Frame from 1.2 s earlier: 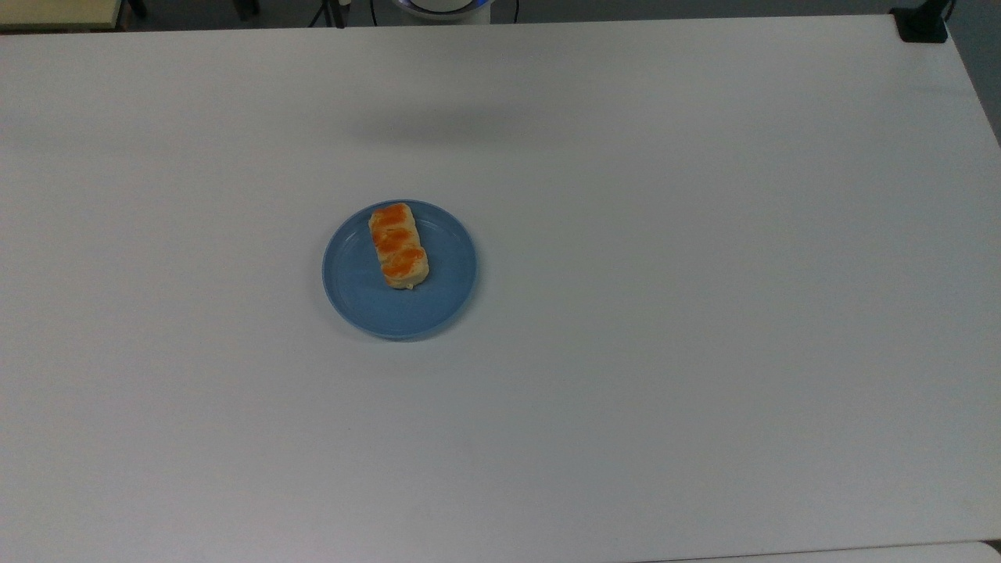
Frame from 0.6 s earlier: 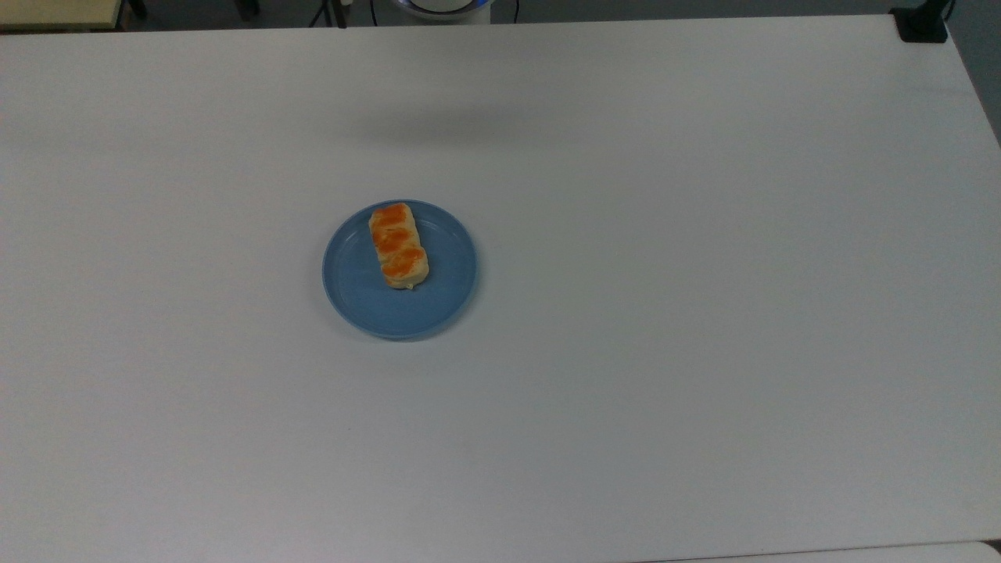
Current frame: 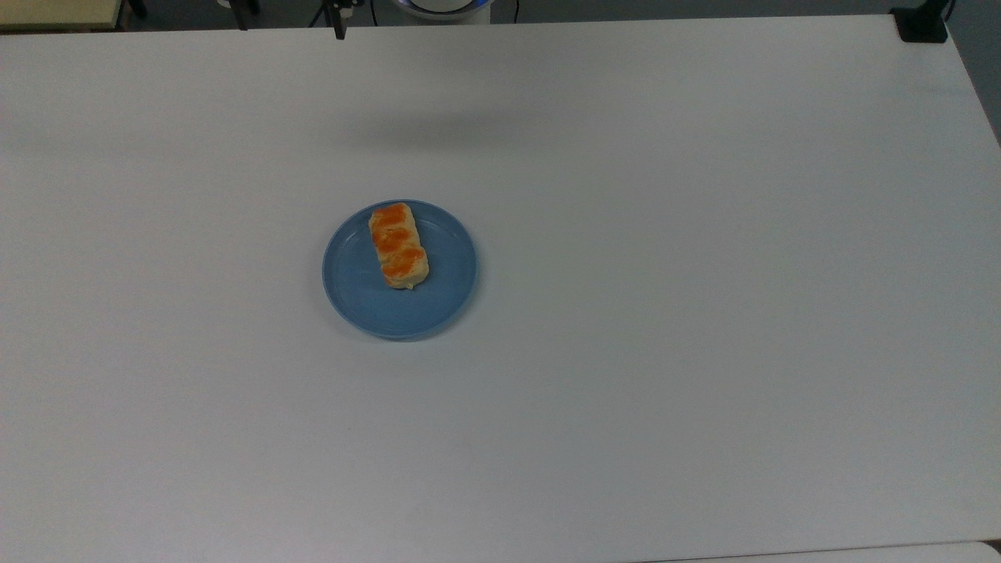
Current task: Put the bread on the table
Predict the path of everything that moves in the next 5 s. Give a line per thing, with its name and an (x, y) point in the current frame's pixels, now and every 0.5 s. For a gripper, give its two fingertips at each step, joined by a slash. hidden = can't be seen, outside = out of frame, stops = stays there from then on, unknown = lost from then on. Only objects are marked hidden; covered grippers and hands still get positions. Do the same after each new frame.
golden toasted bread: (399, 246) (399, 246) (399, 246) (399, 246) (414, 241) (501, 241) (556, 249) stops
gripper: (251, 28)/(339, 36) (282, 124)/(360, 127) (339, 215)/(410, 212) (371, 247)/(438, 241) (399, 261)/(433, 257) (490, 254)/(526, 251) (550, 260)/(585, 261) (536, 262)/(602, 265) (467, 183)/(542, 194) (338, 29)/(424, 42) (266, 3)/(355, 2)

